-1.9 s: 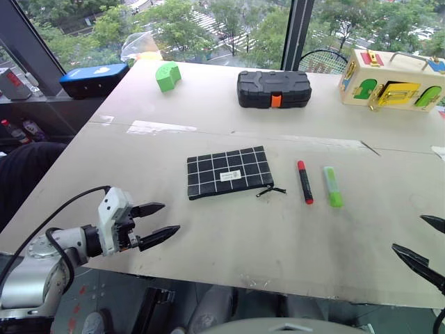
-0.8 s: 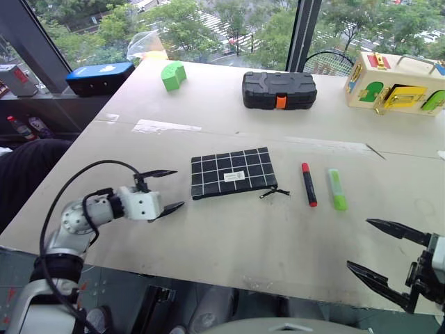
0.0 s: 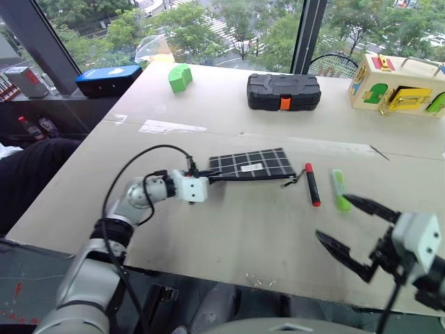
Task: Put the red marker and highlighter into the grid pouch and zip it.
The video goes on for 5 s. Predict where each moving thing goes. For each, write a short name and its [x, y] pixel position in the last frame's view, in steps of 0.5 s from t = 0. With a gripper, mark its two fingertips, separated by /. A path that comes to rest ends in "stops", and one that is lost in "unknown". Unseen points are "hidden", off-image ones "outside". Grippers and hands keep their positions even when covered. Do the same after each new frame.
black grid zipper pouch: [251, 166] [273, 161] [275, 161] [279, 158] [278, 152] [281, 150] [281, 150] [280, 148] [280, 151] [280, 153] [284, 157]
red and black marker: [312, 184] [309, 183] [306, 182] stops
green highlighter: [341, 190] hidden [333, 186] [330, 186] [330, 186] [330, 186] [330, 186] [330, 186] hidden hidden hidden
left gripper: [221, 173]/[222, 177] [238, 160]/[238, 164] [243, 161]/[242, 165] [243, 159]/[243, 164] [241, 154]/[243, 159] [244, 153]/[245, 158] [244, 153]/[245, 157] [244, 152]/[244, 157] [245, 153]/[245, 158] [246, 154]/[246, 159] [252, 158]/[251, 162]
right gripper: [316, 232]/[342, 195] [295, 186]/[311, 178] [304, 177]/[309, 174] [312, 175]/[321, 171] [307, 173]/[327, 168] [314, 162]/[324, 159] [314, 164]/[321, 161] [308, 166]/[324, 163] [307, 168]/[321, 165] [308, 170]/[316, 168] [307, 171]/[311, 169]

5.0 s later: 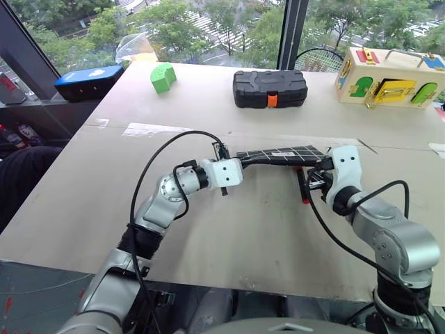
black grid zipper pouch: [284, 157] [289, 163] [292, 164] [292, 164] [289, 164] [289, 163] [289, 165] [283, 162] [276, 153] [272, 150] [278, 157]
red and black marker: [302, 182] [302, 182] hidden hidden hidden [304, 182] [304, 182] [306, 182] [306, 183] [309, 181] [308, 171]
left gripper: [252, 158]/[251, 162] [254, 161]/[254, 166] [256, 163]/[256, 167] [257, 163]/[257, 167] [254, 161]/[254, 165] [253, 161]/[253, 166] [254, 161]/[254, 166] [248, 158]/[249, 162] [239, 152]/[241, 156] [235, 150]/[237, 153] [241, 155]/[242, 159]
right gripper: [307, 171]/[311, 169] [293, 177]/[296, 174] [272, 175]/[274, 172] [247, 180]/[249, 176] [245, 183]/[246, 179] [280, 175]/[283, 172] [274, 169]/[278, 165] [274, 177]/[282, 171] [289, 187]/[299, 182] [307, 186]/[313, 183] [311, 182]/[316, 174]

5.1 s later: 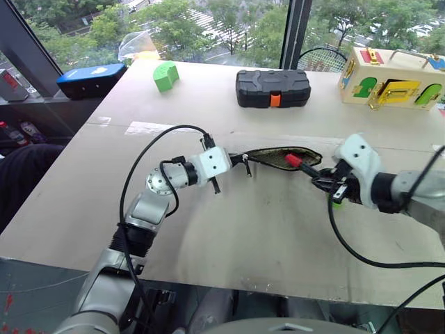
black grid zipper pouch: [280, 158] [282, 170] [264, 145] [268, 151] [282, 166] [287, 171] [286, 167] [288, 170] [291, 170] [286, 166] [281, 160]
red and black marker: [308, 169] [288, 172] [261, 145] [267, 148] [282, 162] hidden hidden hidden hidden hidden hidden
green highlighter: [333, 186] [333, 186] [333, 186] [330, 189] [300, 170] [292, 173] [286, 164] [284, 168] [287, 169] hidden hidden
left gripper: [242, 156]/[243, 160] [250, 166]/[251, 170] [230, 150]/[232, 153] [234, 152]/[235, 156] [248, 161]/[249, 165] [255, 167]/[255, 171] [253, 162]/[254, 166] [250, 161]/[251, 166] [252, 159]/[253, 164] [250, 158]/[250, 162] [246, 157]/[246, 161]
right gripper: [311, 181]/[317, 173] [282, 175]/[286, 169] [318, 177]/[341, 168] [323, 187]/[333, 184] [296, 178]/[303, 166] [286, 183]/[294, 166] [275, 194]/[292, 171] [240, 186]/[261, 178] [248, 170]/[253, 167] [298, 170]/[302, 167] [358, 170]/[363, 168]

